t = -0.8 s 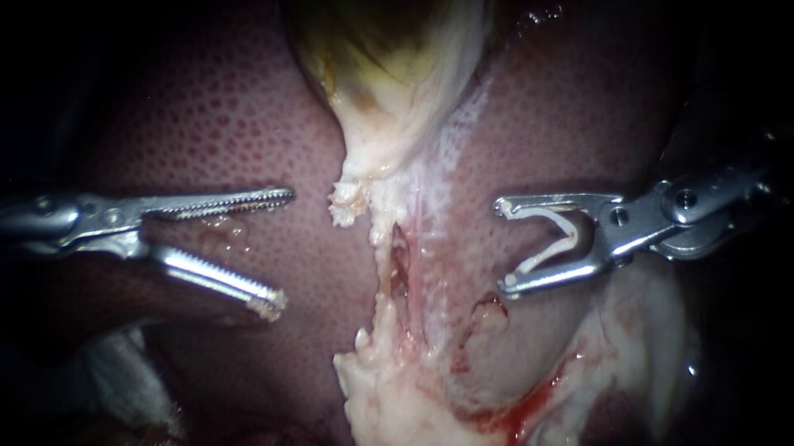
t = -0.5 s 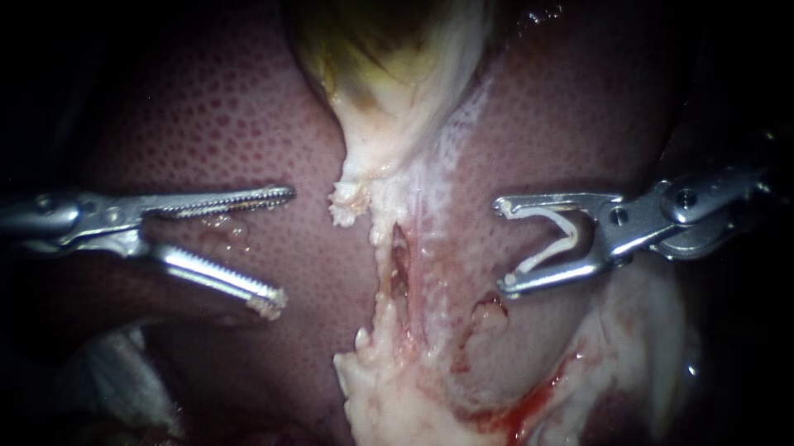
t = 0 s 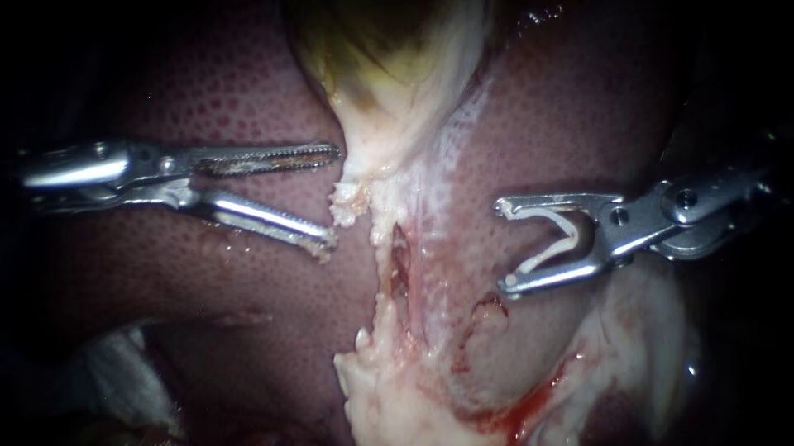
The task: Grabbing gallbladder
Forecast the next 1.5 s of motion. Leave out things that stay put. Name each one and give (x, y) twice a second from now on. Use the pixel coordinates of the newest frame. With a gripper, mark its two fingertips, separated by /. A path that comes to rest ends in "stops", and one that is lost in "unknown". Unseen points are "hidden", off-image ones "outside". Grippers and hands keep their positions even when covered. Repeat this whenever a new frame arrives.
left gripper: (340, 152)/(333, 247) (377, 183)/(375, 195) (360, 182)/(356, 195) (315, 151)/(310, 166)

